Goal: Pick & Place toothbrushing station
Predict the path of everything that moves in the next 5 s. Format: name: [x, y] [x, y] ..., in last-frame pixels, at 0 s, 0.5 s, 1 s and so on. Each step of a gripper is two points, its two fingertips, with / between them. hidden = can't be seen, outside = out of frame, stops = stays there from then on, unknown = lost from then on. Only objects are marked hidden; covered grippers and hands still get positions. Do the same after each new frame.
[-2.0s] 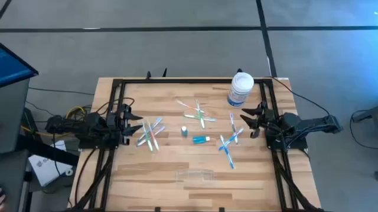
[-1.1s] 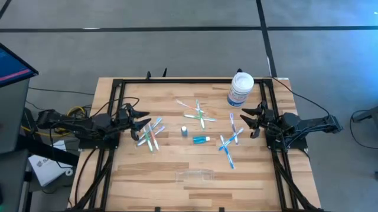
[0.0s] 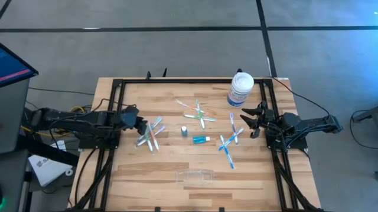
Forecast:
green toothbrush: [148, 137] [148, 137] [148, 137] [148, 137] [148, 137] [147, 136] [147, 135] [149, 133] [155, 131] [161, 132] [169, 134]
robot's left gripper: [143, 118]/[147, 121] [140, 118]/[145, 121] [137, 118]/[143, 121] [138, 119]/[144, 121] [139, 120]/[144, 122] [142, 119]/[144, 120] [143, 120]/[143, 120] [147, 116]/[147, 116] [157, 118]/[157, 118] [160, 121]/[160, 121] [167, 124]/[167, 124]
robot's right gripper: [240, 115]/[242, 110] [240, 115]/[242, 110] [240, 115]/[242, 110] [240, 115]/[242, 110] [240, 115]/[242, 110] [240, 115]/[242, 110] [240, 115]/[242, 110] [240, 115]/[242, 109] [240, 115]/[241, 110] [239, 117]/[240, 112] [233, 120]/[234, 115]

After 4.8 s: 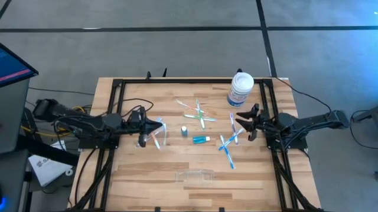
green toothbrush: [165, 134] [175, 135] [185, 135] [188, 136] [188, 137] [188, 137] [187, 137] [187, 137] [189, 142] [193, 149] [197, 157]
robot's left gripper: [163, 124]/[163, 124] [173, 125]/[173, 125] [184, 127]/[184, 127] [187, 128]/[187, 128] [187, 129]/[187, 129] [187, 129]/[187, 129] [187, 129]/[187, 129] [187, 129]/[187, 129] [185, 124]/[186, 128] stops
robot's right gripper: [236, 119]/[236, 114] [227, 122]/[228, 116] [209, 127]/[209, 121] [196, 133]/[197, 127] [192, 138]/[192, 132] [186, 138]/[186, 131] [185, 139]/[184, 134] [185, 137]/[185, 137] [185, 138]/[185, 138] [190, 146]/[190, 146] [194, 157]/[194, 157]

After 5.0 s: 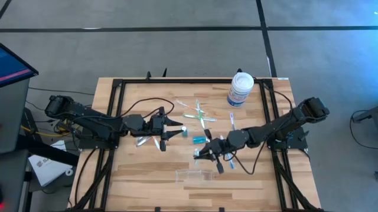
green toothbrush: [197, 157] [203, 161] [209, 165] [210, 168] [210, 170] [208, 172] [207, 172] [206, 173] [204, 173] [201, 173] [200, 174]
robot's right gripper: [194, 157]/[194, 157] [202, 158]/[202, 158] [207, 165]/[207, 165] [209, 168]/[209, 168] [207, 172]/[207, 172] [206, 174]/[206, 174] [205, 174]/[205, 173] [205, 175]/[205, 172] [206, 175]/[206, 172] [210, 166]/[210, 163] [215, 155]/[216, 153]

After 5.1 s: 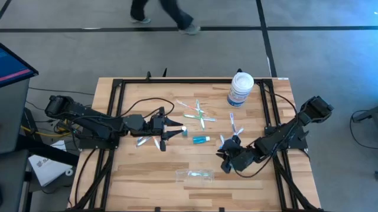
blue toothbrush: [227, 152] [227, 152] [227, 152] [227, 152] [226, 152] [224, 152] [219, 151] [211, 146] [203, 140] [198, 136] [194, 134]
robot's right gripper: [216, 154]/[217, 151] [224, 156]/[225, 154] [228, 158]/[229, 156] [229, 158]/[232, 155] [227, 160]/[230, 156] [228, 158]/[228, 158] [225, 158]/[225, 157] [218, 153]/[218, 153] [209, 144]/[210, 144] [205, 139]/[205, 139] [198, 139]/[198, 139]

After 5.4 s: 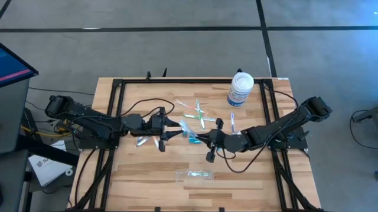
blue toothbrush: [191, 132] [190, 131] [190, 130] [190, 130] [188, 131] [186, 133] [180, 148] [177, 161] [179, 166] [179, 168] [179, 170]
robot's left gripper: [183, 125]/[184, 130] [183, 125]/[183, 130] [187, 124]/[187, 129] [187, 124]/[187, 129] [187, 127]/[187, 128] [186, 129]/[186, 129] [179, 147]/[178, 148] [176, 161]/[176, 161] [179, 164]/[178, 165] [177, 169]/[176, 169] [179, 170]/[179, 170]

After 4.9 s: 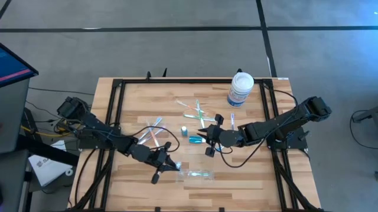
robot's left gripper: [180, 169]/[180, 169] [179, 170]/[179, 172] [179, 170]/[178, 174] [180, 169]/[177, 177] [180, 168]/[177, 177] [179, 166]/[175, 175] [174, 156]/[172, 165] [166, 141]/[167, 147] [162, 140]/[164, 145] [158, 140]/[161, 144] [156, 142]/[160, 145]

